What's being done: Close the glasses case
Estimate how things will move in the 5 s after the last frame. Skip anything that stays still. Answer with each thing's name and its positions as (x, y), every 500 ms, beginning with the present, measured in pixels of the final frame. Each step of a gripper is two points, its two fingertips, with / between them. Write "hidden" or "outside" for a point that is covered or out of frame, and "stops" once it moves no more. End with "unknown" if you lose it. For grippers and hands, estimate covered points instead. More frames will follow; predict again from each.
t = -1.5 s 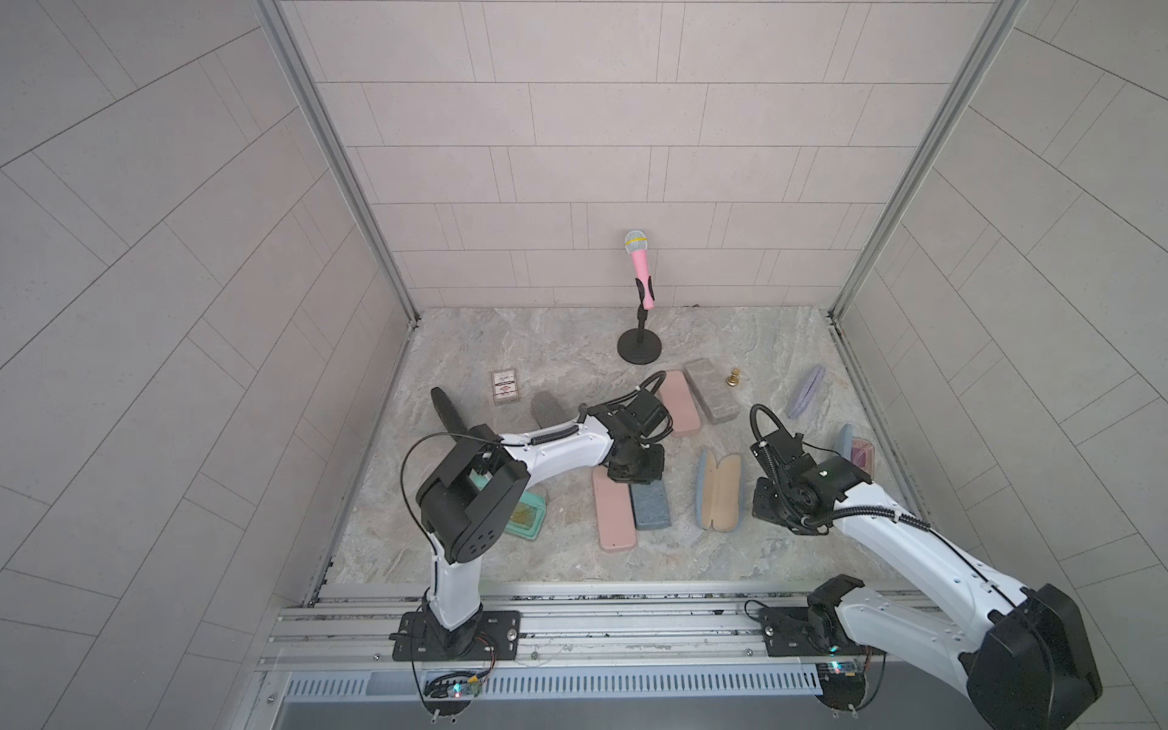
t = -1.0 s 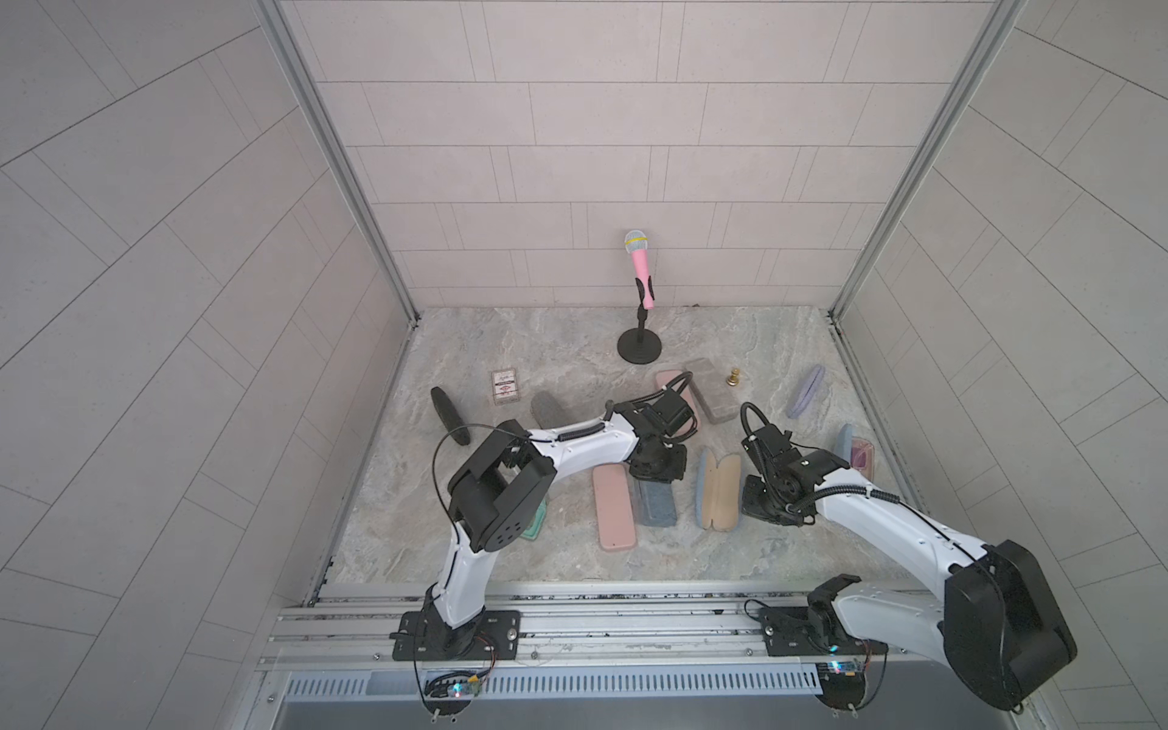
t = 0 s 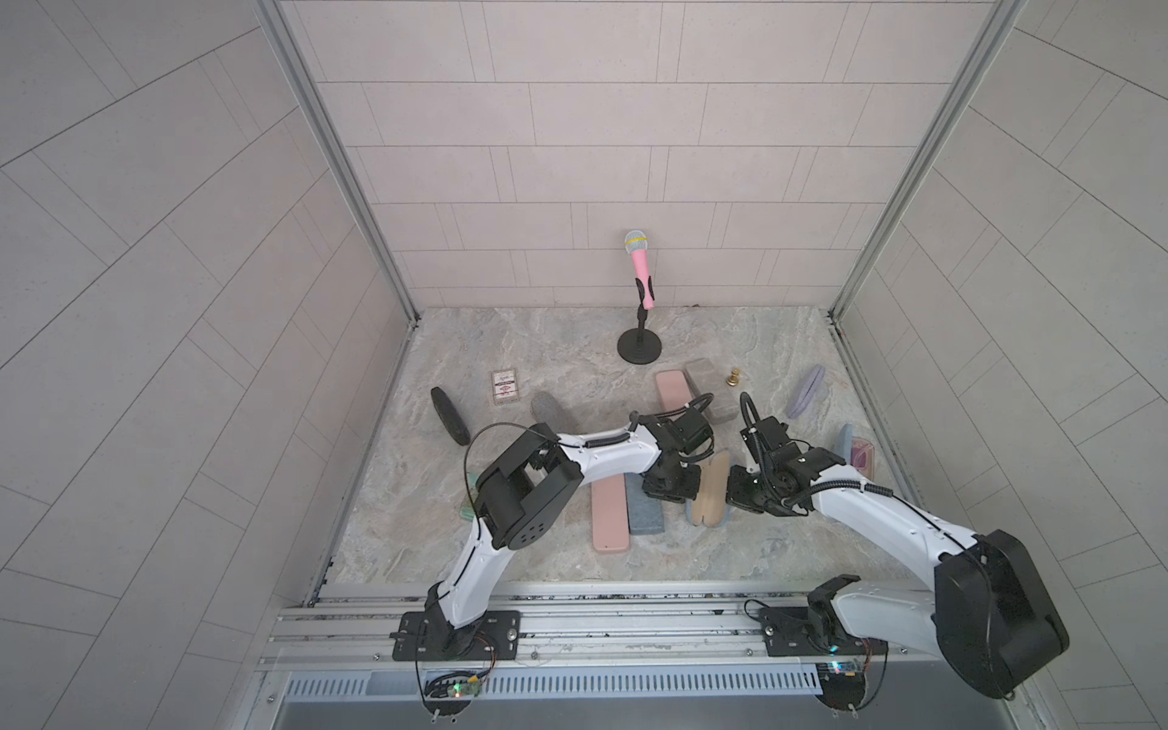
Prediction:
light blue oval glasses case with tan lining: (710, 487) (709, 486) (708, 486) (730, 485) stops
light blue oval case with pink glasses: (856, 458) (856, 458) (856, 458) (856, 458) (852, 469) (852, 469) (843, 464) (835, 458) (735, 434) (692, 468) (691, 476)
left gripper: (673, 489)/(681, 489) (676, 487)/(683, 487) (678, 486)/(686, 486) (635, 449)/(642, 449) (600, 447)/(608, 447) (600, 451)/(608, 451) (601, 453)/(609, 453) (602, 454)/(610, 454) (580, 449)/(587, 448) (572, 457)/(579, 456) (570, 459)/(578, 457)
right gripper: (737, 496)/(745, 500) (734, 491)/(741, 495) (731, 486)/(738, 490) (763, 484)/(783, 491) (814, 462)/(850, 476) (829, 464)/(865, 482) (816, 461)/(849, 474) (804, 458)/(833, 466) (711, 446)/(738, 448) (672, 486)/(699, 483) (667, 496)/(695, 494)

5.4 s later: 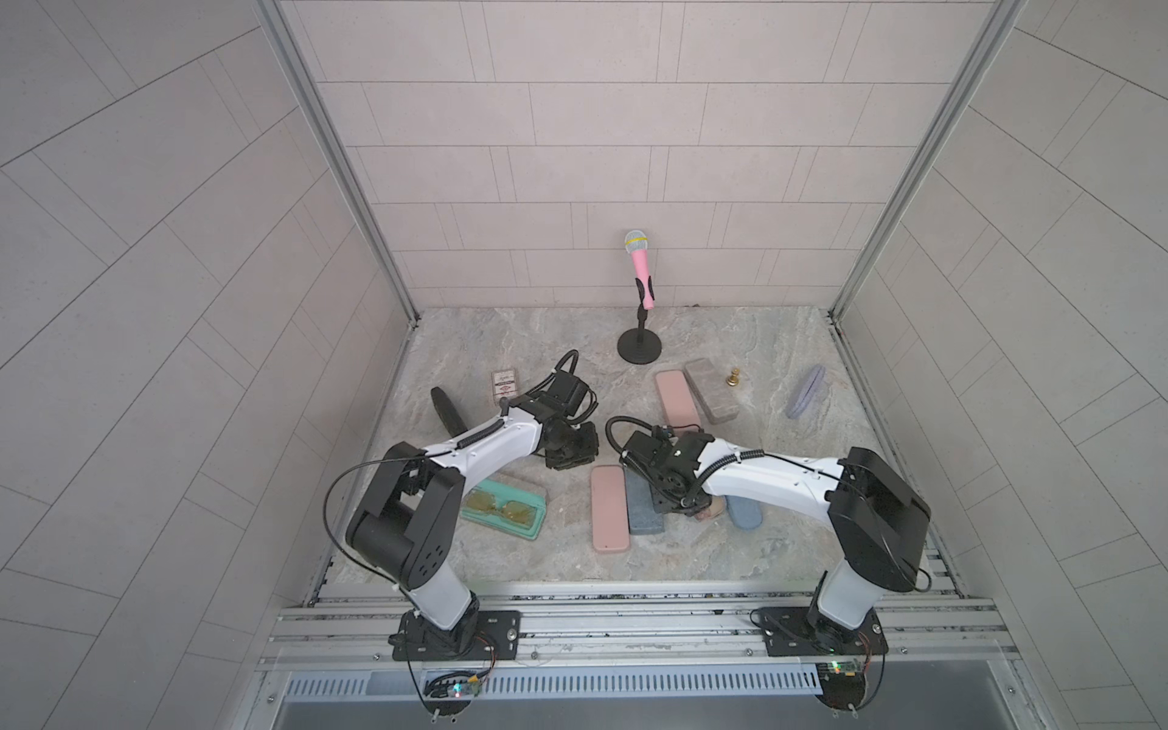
left gripper: (569, 460)/(577, 458) (586, 471)/(593, 469) (628, 485)/(635, 484) (642, 484)/(650, 482) (648, 485)/(655, 484) (649, 487)/(656, 486) (653, 488)/(660, 488) (656, 488)/(664, 488) (613, 487)/(620, 485) (540, 485)/(547, 482) (467, 484)/(473, 479)
right gripper: (664, 502)/(694, 502) (679, 491)/(714, 493) (723, 474)/(741, 474) (725, 469)/(732, 469) (721, 471)/(728, 471) (717, 476)/(724, 476) (711, 476)/(718, 476) (711, 472)/(719, 472) (679, 479)/(689, 474) (621, 493)/(637, 479) (563, 507)/(585, 484)

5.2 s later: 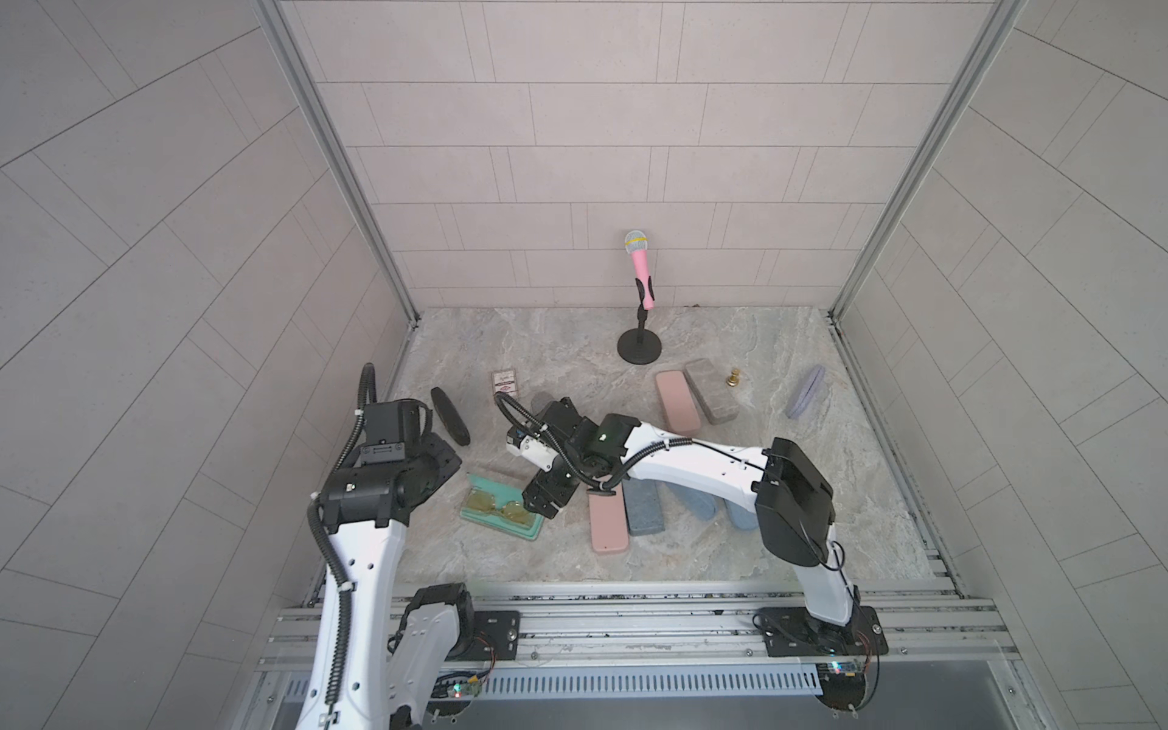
grey glasses case with green lining: (504, 507) (504, 507) (502, 507) (502, 502) (536, 488) (561, 484) (566, 485) (566, 487) (567, 489) (565, 493) (560, 496)
left gripper: (438, 484)/(443, 478) (438, 484)/(443, 478) (440, 487)/(445, 482) (442, 489)/(447, 484) (451, 493)/(456, 487) (463, 499)/(469, 493) (485, 503)/(491, 497) (504, 501)/(510, 495) (518, 496)/(523, 490) stops
right gripper: (540, 513)/(564, 485) (526, 509)/(547, 484) (532, 502)/(544, 487) (536, 500)/(546, 489) (561, 494)/(569, 485) (583, 493)/(591, 486) (599, 486)/(606, 480) (601, 479)/(608, 474) (595, 479)/(602, 473) (587, 481)/(595, 475) (578, 487)/(586, 482)

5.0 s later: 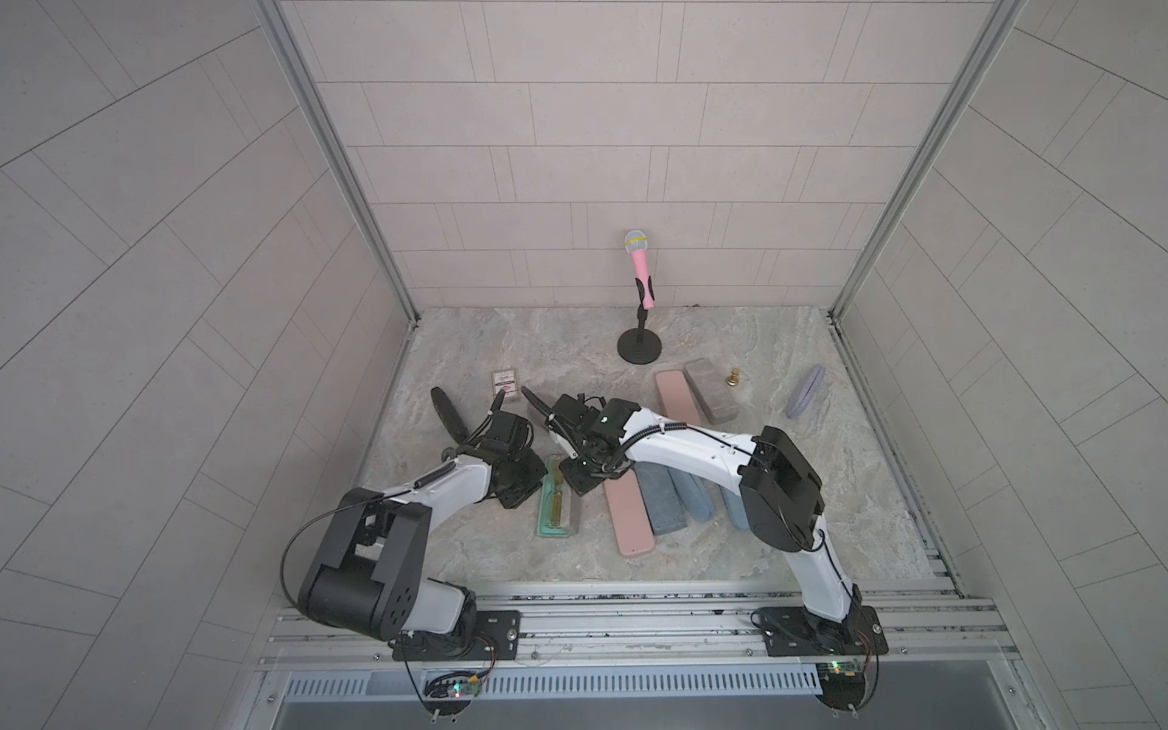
light blue oval case with pink glasses: (688, 484) (688, 484) (688, 484) (688, 484) (688, 484) (688, 484) (693, 482) (695, 478) (690, 463) (685, 446) (650, 423)
grey glasses case with green lining: (560, 496) (557, 496) (557, 495) (557, 495) (557, 495) (557, 495) (557, 495) (557, 495) (557, 495) (557, 495) (587, 490)
left gripper: (526, 493)/(531, 487) (526, 493)/(531, 487) (522, 493)/(527, 487) (523, 493)/(529, 488) (527, 493)/(533, 488) (531, 493)/(537, 489) (533, 494)/(538, 491) (535, 495)/(540, 491) (536, 495)/(541, 491) (537, 495)/(542, 491) (563, 497)/(569, 493)
right gripper: (579, 487)/(586, 482) (574, 487)/(582, 482) (573, 487)/(580, 482) (598, 493)/(610, 486) (633, 501)/(651, 493) (662, 507)/(689, 498) (673, 489)/(712, 479) (680, 486)/(717, 478) (676, 471)/(711, 464) (672, 455)/(705, 448) (637, 431)/(669, 424)

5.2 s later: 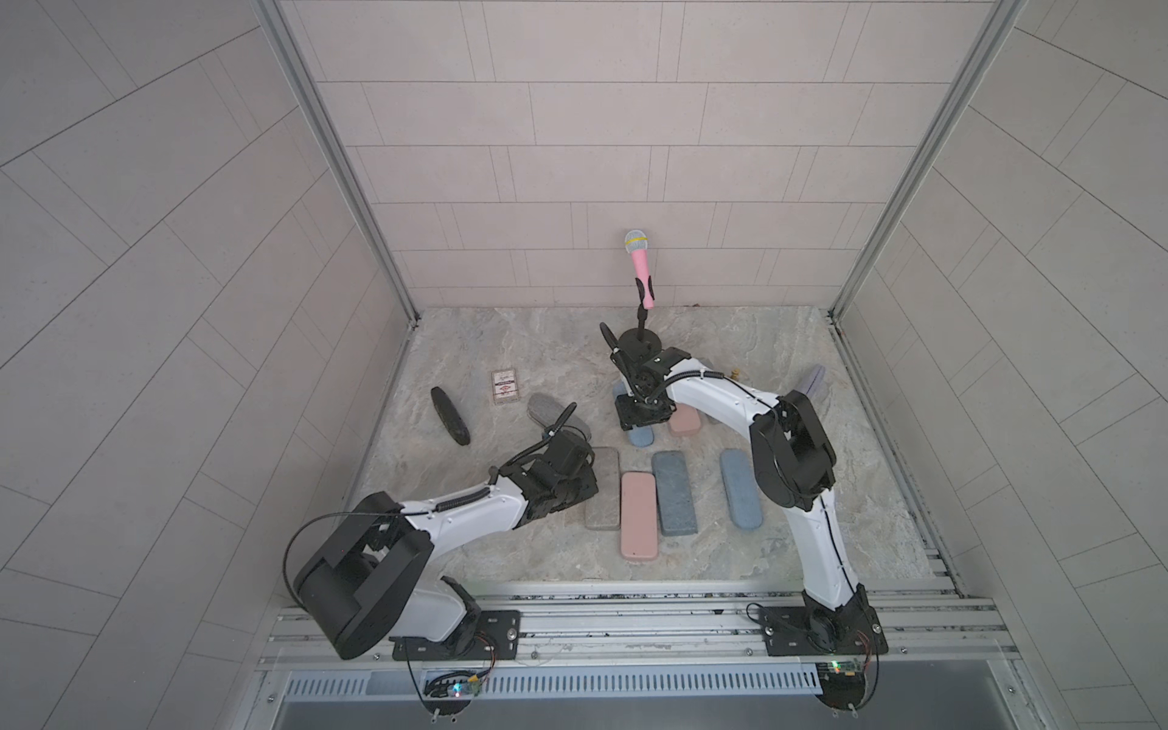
left gripper: (577, 498)/(582, 495) (573, 509)/(579, 506) (566, 511)/(573, 509) (553, 498)/(560, 496) (529, 497)/(535, 493) (526, 506)/(532, 502) (529, 510)/(534, 506) (535, 514)/(540, 511) (549, 511)/(555, 507) (567, 501)/(573, 498) (572, 499)/(577, 496)
right gripper: (620, 420)/(652, 412) (615, 425)/(655, 416) (650, 465)/(690, 456) (667, 566)/(684, 558) (661, 578)/(669, 572) (652, 576)/(659, 571) (650, 562)/(657, 557) (676, 529)/(683, 525) (694, 506)/(701, 503) stops

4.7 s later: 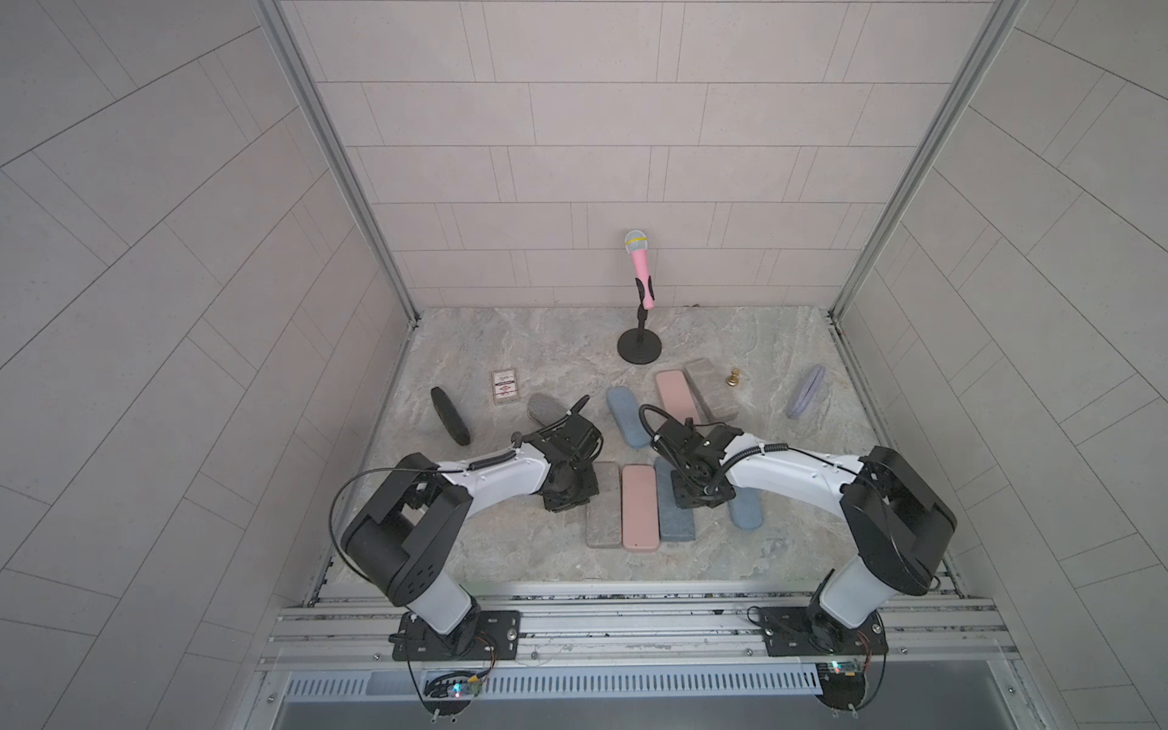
pink rectangular glasses case: (677, 401) (677, 401) (677, 401) (677, 401) (677, 401) (683, 403) (714, 473) (714, 491) (709, 502) stops
left gripper: (573, 498)/(579, 495) (571, 500)/(577, 496) (567, 492)/(572, 489) (554, 489)/(560, 486) (548, 491)/(554, 487) stops
right gripper: (695, 500)/(703, 498) (695, 509)/(703, 507) (695, 429)/(725, 428) (666, 408)/(710, 404) (663, 410)/(697, 404) (670, 414)/(701, 409) (699, 493)/(735, 489) (697, 509)/(734, 506) (691, 521)/(731, 517) (687, 514)/(735, 512) (710, 495)/(759, 497)

